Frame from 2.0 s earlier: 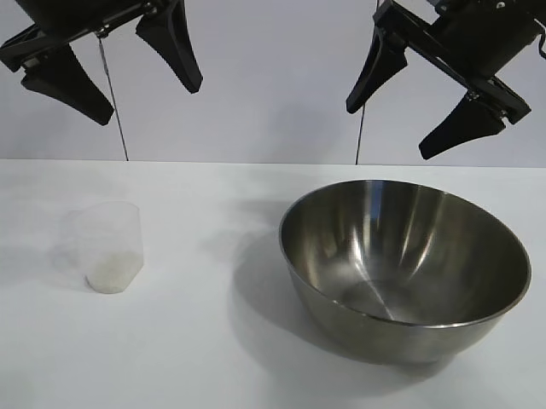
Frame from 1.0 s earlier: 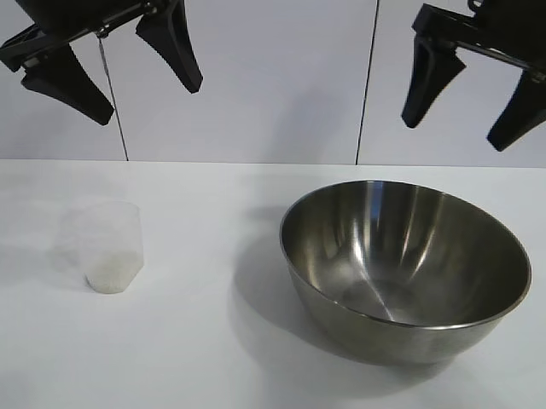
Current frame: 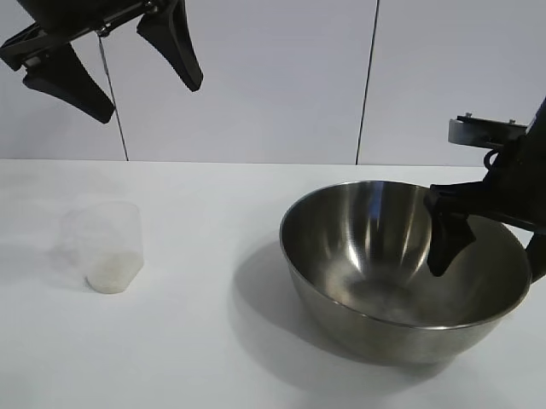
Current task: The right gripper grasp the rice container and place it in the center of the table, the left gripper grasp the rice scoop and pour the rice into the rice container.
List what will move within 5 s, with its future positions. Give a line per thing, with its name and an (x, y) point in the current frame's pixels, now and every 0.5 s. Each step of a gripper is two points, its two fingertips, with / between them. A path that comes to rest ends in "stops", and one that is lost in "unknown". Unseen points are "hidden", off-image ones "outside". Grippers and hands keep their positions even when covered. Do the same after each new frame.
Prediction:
stainless steel bowl: (405, 270) (394, 266) (374, 259) (367, 231) (316, 233) (271, 252) (268, 260) stops
left gripper: (108, 120)/(196, 89) (108, 120)/(196, 89) (108, 120)/(196, 89) (108, 120)/(196, 89) (107, 121)/(196, 89) (104, 124)/(194, 92) (99, 124)/(188, 96) (93, 97)/(178, 80) (90, 63)/(170, 55) (90, 27)/(89, 12) (20, 128)/(14, 112)
right gripper: (436, 273)/(528, 282) (449, 284)/(508, 283) (452, 275)/(480, 277) (442, 254)/(466, 259) (395, 254)/(419, 258) (349, 266)/(376, 268) (319, 256)/(384, 271) (329, 199)/(414, 227) (355, 140)/(443, 177) stops

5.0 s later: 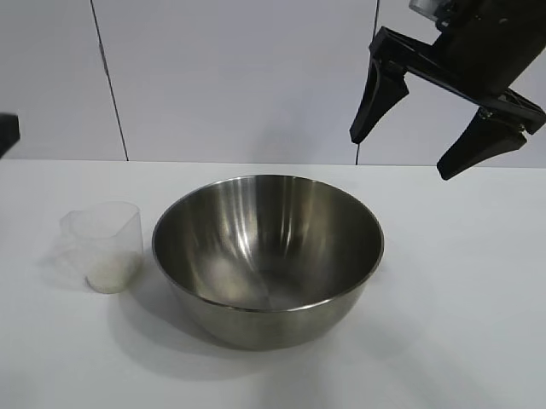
clear plastic rice scoop: (106, 245) (106, 245) (106, 245) (106, 245) (108, 245) (116, 241) (128, 234) (129, 224) (138, 202) (147, 134) (186, 132)
left gripper: (14, 136)/(9, 121) (31, 270)/(23, 260) (55, 284)/(40, 274) (65, 282)/(51, 272) (69, 258)/(56, 248) (86, 247)/(75, 238) (99, 231)/(89, 222) (103, 207)/(96, 198) (109, 184)/(105, 173) (115, 107)/(113, 95) (166, 89)/(170, 76)

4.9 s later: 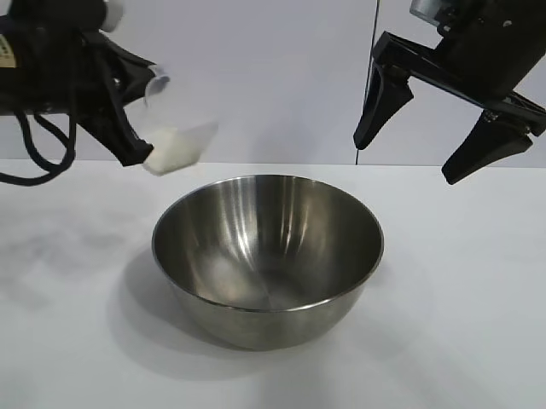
clear plastic rice scoop: (176, 127) (216, 149) (231, 191) (241, 188) (238, 186) (234, 185) (231, 187) (231, 190) (235, 145) (239, 72) (183, 21)
left gripper: (151, 84)/(152, 70) (212, 109)/(224, 97) (252, 153)/(261, 146) (273, 154)/(282, 146) (272, 163)/(282, 156) (273, 168)/(283, 161) (270, 173)/(281, 168) (271, 176)/(282, 171) (259, 126)/(264, 121) (236, 46)/(231, 41) (162, 2)/(151, 0)

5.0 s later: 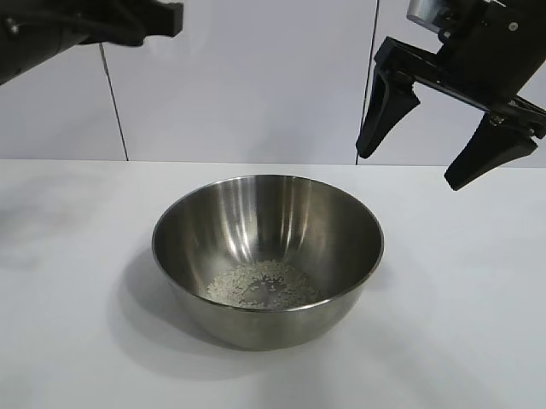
clear plastic rice scoop: (183, 21) (76, 124) (100, 213) (112, 196) (111, 208) (118, 223) (125, 238) stops
left gripper: (162, 2)/(151, 0) (40, 106)/(34, 93) (66, 194)/(62, 181) (81, 177)/(76, 165) (81, 197)/(71, 186) (87, 228)/(75, 216) (89, 254)/(75, 243) (49, 237)/(40, 227) (26, 184)/(41, 167) (8, 117)/(75, 87) (70, 137)/(152, 96)
right gripper: (362, 156)/(451, 187) (361, 153)/(450, 185) (360, 152)/(449, 183) (359, 151)/(448, 182) (359, 150)/(448, 182) (359, 150)/(447, 181) (359, 149)/(447, 181) (359, 149)/(447, 181) (358, 148)/(446, 181) (354, 145)/(441, 180) (344, 135)/(429, 177)

